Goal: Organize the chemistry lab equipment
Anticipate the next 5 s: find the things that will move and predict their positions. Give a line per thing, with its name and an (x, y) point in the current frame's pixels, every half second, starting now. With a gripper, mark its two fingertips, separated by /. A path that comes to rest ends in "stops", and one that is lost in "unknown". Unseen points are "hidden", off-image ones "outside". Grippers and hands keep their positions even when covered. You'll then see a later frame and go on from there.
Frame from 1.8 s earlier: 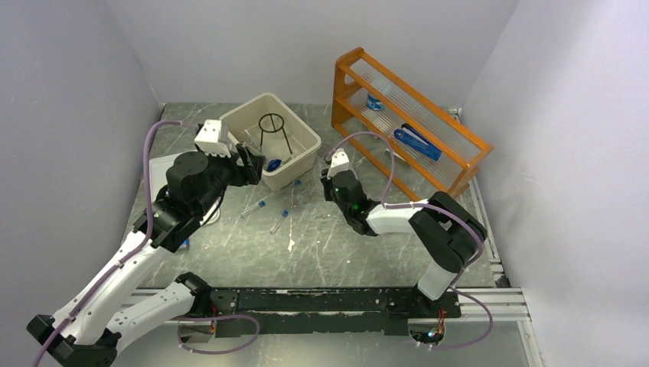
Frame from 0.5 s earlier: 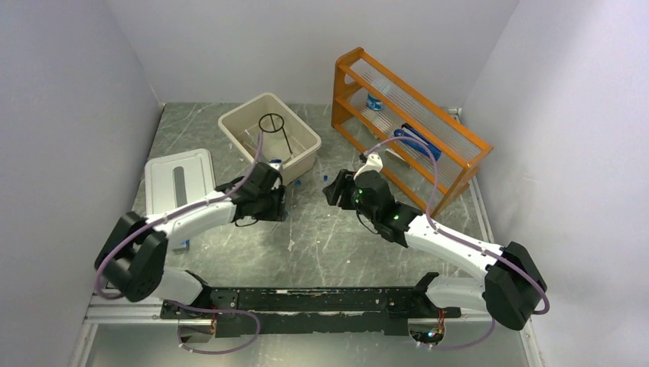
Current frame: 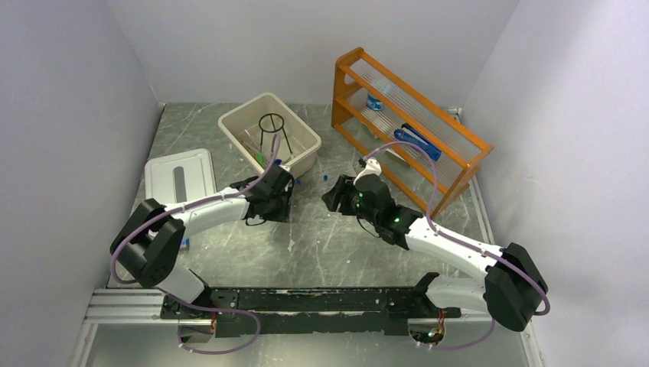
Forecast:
blue-capped test tube: (279, 222) hidden hidden hidden (309, 202) (310, 201) (310, 200) (318, 189) (328, 180) (335, 180) (334, 179)
robot's left gripper: (277, 217)/(288, 219) (272, 225)/(286, 228) (281, 229)/(285, 231) (285, 227)/(287, 227) (302, 216)/(304, 217) (307, 206)/(308, 207) (307, 205)/(309, 207) (297, 200)/(313, 210) (277, 174)/(303, 180) (269, 169)/(295, 173) (265, 169)/(290, 171)
robot's right gripper: (324, 196)/(338, 198) (323, 197)/(337, 198) (323, 197)/(337, 198) (324, 197)/(337, 198) (318, 198)/(332, 200) (311, 187)/(324, 192) (313, 190)/(318, 193) (315, 187)/(317, 188) (338, 170)/(341, 170) (336, 172)/(339, 171) (331, 170)/(334, 169)

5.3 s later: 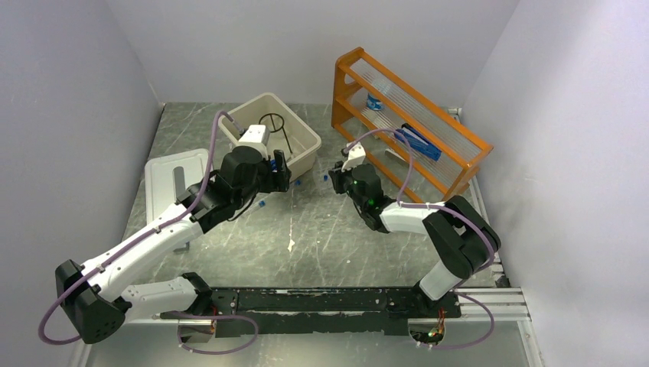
robot's left gripper: (265, 169)/(289, 171) (264, 171)/(288, 172) (263, 171)/(287, 172) (262, 171)/(286, 173) (262, 180)/(284, 180) (247, 204)/(268, 202) (237, 207)/(258, 200) (247, 209)/(263, 205) (259, 218)/(269, 217) (262, 220)/(265, 220) (258, 224)/(261, 224)
robot's right gripper: (331, 171)/(334, 170) (331, 171)/(334, 170) (328, 175)/(334, 173) (329, 173)/(340, 169) (336, 181)/(341, 180) (335, 184)/(340, 184) (337, 192)/(343, 192) (339, 192)/(345, 192) (339, 193)/(345, 193) (339, 194)/(345, 194) (326, 202)/(334, 202)

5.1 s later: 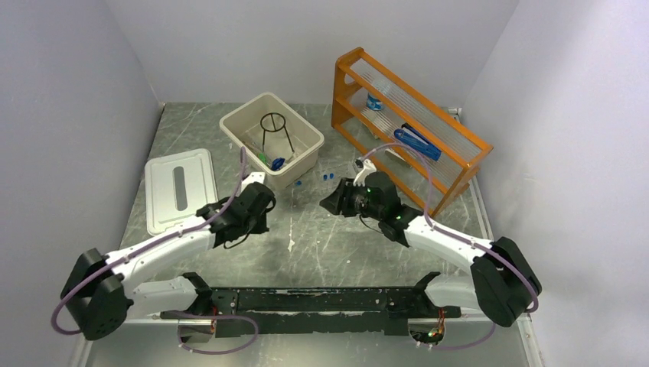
blue-capped test tube: hidden hidden (288, 208) (289, 207) (323, 189) hidden hidden hidden hidden hidden hidden
robot's left gripper: (261, 222)/(264, 222) (284, 218)/(287, 218) (286, 217)/(288, 218) (284, 214)/(290, 217) (279, 202)/(296, 208) stops
robot's right gripper: (320, 203)/(329, 202) (292, 196)/(303, 199) (290, 203)/(295, 206) (290, 200)/(292, 201) (323, 169)/(326, 169) (343, 172)/(346, 172) (337, 171)/(340, 171) (338, 170)/(341, 170) (337, 174)/(341, 173) (335, 176)/(343, 175) (339, 165)/(350, 165)

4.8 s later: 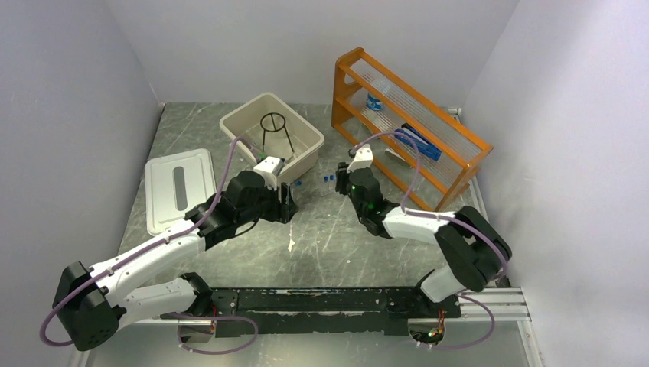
robot's left gripper: (281, 202)/(298, 207) (278, 197)/(288, 198) (274, 176)/(283, 176) (274, 170)/(287, 171) (281, 185)/(302, 195) (284, 187)/(298, 196) (283, 185)/(297, 192) (288, 183)/(296, 187) (295, 191)/(299, 193) (292, 204)/(300, 206) (292, 211)/(294, 212)
robot's right gripper: (337, 171)/(348, 170) (335, 171)/(345, 170) (333, 183)/(341, 183) (332, 186)/(341, 186) (333, 188)/(341, 188) (338, 189)/(347, 189) stops

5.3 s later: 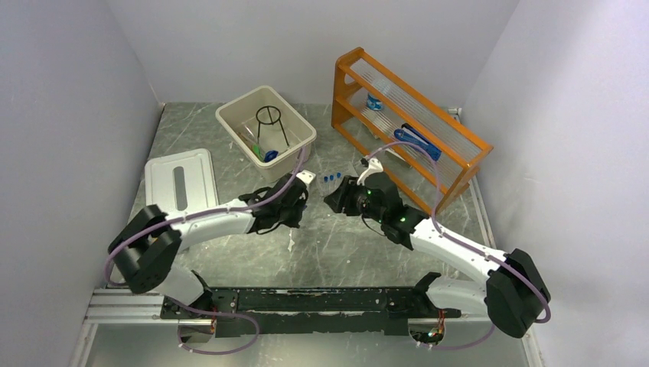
blue-capped test tube: (302, 213) (307, 206) (308, 202) (309, 200) (311, 198) (322, 187) hidden hidden hidden hidden hidden
robot's left gripper: (298, 216)/(301, 217) (306, 207)/(308, 209) (306, 206)/(308, 207) (306, 206)/(308, 207) (306, 206)/(308, 207) (294, 191)/(311, 200) (292, 186)/(309, 194) stops
robot's right gripper: (325, 199)/(337, 199) (309, 196)/(322, 198) (309, 195)/(316, 198) (310, 191)/(315, 194) (310, 196)/(312, 197) (337, 172)/(339, 172) (351, 163)/(354, 163) (349, 164)/(352, 163) (347, 164)/(350, 164) (346, 167)/(349, 167) (344, 168)/(350, 168)

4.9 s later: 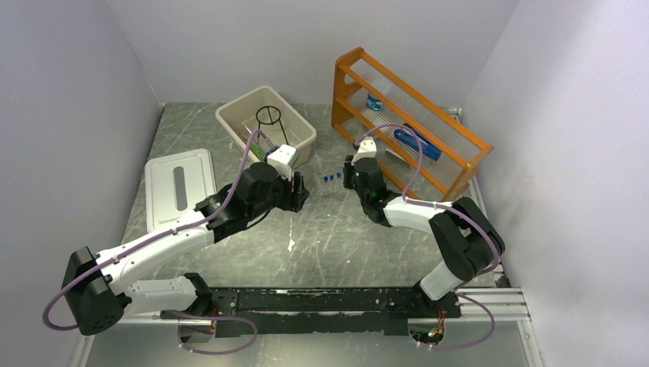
robot's left gripper: (294, 186)/(309, 192) (293, 185)/(308, 192) (293, 185)/(308, 192) (293, 186)/(308, 192) (293, 186)/(308, 192) (293, 186)/(308, 192) (293, 186)/(308, 192) (291, 186)/(306, 192) (291, 186)/(306, 192) (291, 186)/(306, 192) (245, 185)/(270, 182)
robot's right gripper: (345, 168)/(349, 167) (344, 165)/(353, 164) (340, 154)/(345, 155) (341, 165)/(344, 165) (340, 170)/(343, 170) (340, 174)/(343, 174) (341, 173)/(344, 173) (340, 173)/(347, 172) (342, 179)/(349, 178) (341, 179)/(349, 178) (345, 163)/(355, 163)

